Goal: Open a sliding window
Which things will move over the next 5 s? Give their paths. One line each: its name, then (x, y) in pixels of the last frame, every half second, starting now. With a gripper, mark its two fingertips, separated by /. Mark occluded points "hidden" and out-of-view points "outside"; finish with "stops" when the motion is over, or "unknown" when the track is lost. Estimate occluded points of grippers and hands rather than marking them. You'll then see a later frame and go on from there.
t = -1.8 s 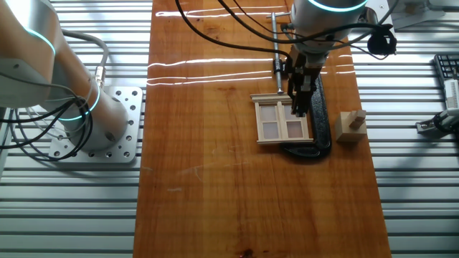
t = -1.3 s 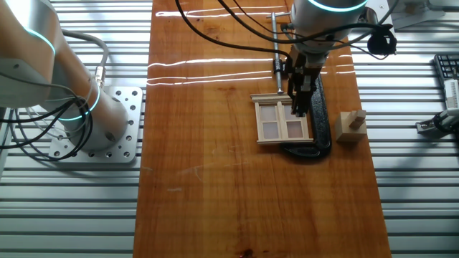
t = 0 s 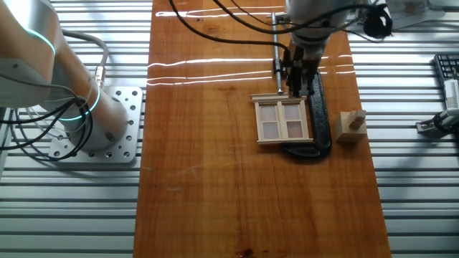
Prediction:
gripper: (292, 92)/(293, 96) (292, 94)/(292, 94) (289, 99)/(289, 99) (288, 107)/(288, 107) (284, 113)/(284, 113) (279, 116)/(279, 116) (274, 118)/(274, 118) (273, 120)/(273, 120) stops

